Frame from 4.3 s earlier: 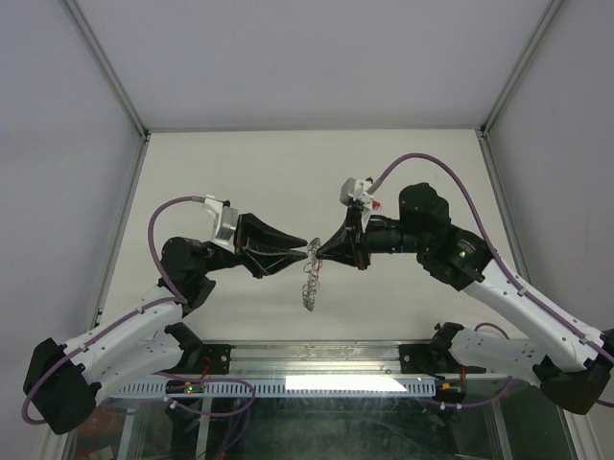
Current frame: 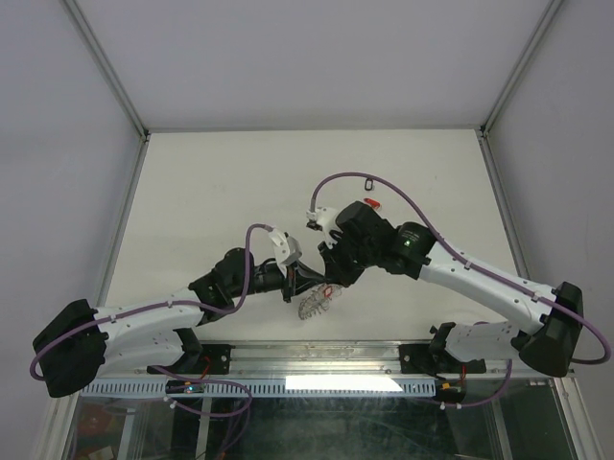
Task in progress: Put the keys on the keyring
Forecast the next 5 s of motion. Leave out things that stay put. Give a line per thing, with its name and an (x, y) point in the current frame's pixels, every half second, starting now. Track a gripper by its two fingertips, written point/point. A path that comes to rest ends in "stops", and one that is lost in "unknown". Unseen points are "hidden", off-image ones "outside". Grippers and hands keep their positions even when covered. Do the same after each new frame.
large metal keyring with wire loops: (319, 301) (320, 301) (321, 302) (323, 303) (324, 303) (325, 304) (327, 304) (328, 305) stops

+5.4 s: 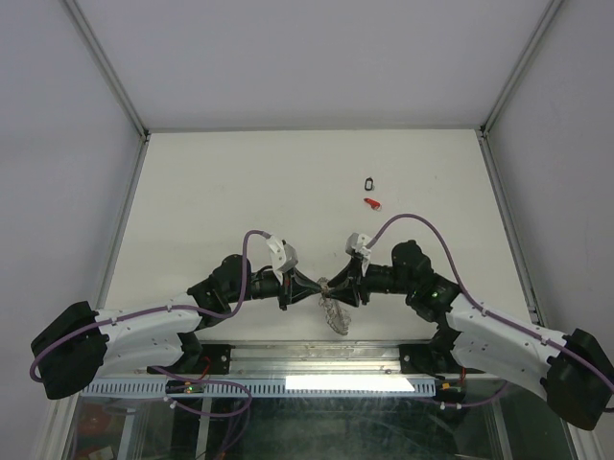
robot's left gripper: (322, 288)/(322, 289) (322, 289)/(322, 290) (321, 286)/(322, 290) (321, 274)/(326, 289) (322, 270)/(326, 283) (326, 285)/(327, 296) (327, 289)/(328, 299) (330, 291)/(330, 295) (331, 291)/(331, 292) (327, 284)/(328, 288) (327, 287)/(328, 296)
robot's right gripper: (324, 293)/(326, 285) (321, 293)/(322, 289) (323, 290)/(323, 290) (330, 276)/(330, 276) (335, 285)/(335, 285) (333, 287)/(333, 287) stops

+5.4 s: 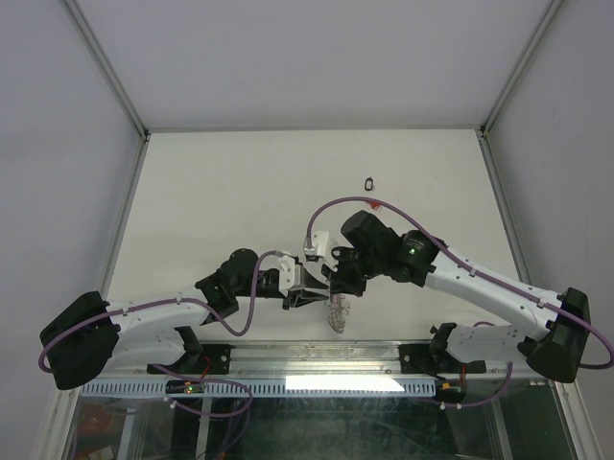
robot's left gripper: (329, 289)/(329, 297) (329, 289)/(329, 296) (331, 292)/(331, 293) (331, 291)/(331, 292) (319, 293)/(319, 294) (316, 289)/(316, 290) (317, 288)/(318, 289) (320, 288)/(320, 289) stops
robot's right gripper: (331, 290)/(331, 290) (331, 290)/(331, 290) (332, 291)/(332, 291) (332, 292)/(333, 286) (333, 273)/(339, 266) (334, 285)/(337, 282) (329, 284)/(332, 280) (325, 290)/(327, 284) (322, 295)/(323, 292) stops

